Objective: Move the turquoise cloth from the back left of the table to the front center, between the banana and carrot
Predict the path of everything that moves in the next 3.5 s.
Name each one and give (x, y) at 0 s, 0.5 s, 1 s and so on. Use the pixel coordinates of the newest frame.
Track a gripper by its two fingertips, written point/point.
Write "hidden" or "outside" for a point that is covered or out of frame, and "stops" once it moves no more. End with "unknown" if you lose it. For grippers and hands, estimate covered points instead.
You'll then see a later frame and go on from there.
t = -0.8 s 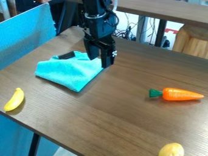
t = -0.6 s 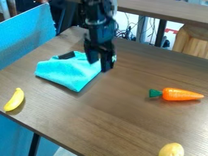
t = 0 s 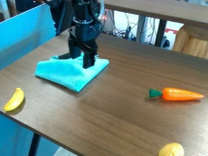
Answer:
turquoise cloth: (73, 69) (73, 69) (72, 71) (76, 79) (103, 101) (115, 114) stops
black robot gripper: (75, 58)/(87, 67) (72, 60)/(84, 70) (70, 68)/(82, 78) (72, 79)/(84, 89) (98, 102)/(108, 116) (109, 116)/(120, 131) (110, 100)/(122, 112) (106, 74)/(119, 86)

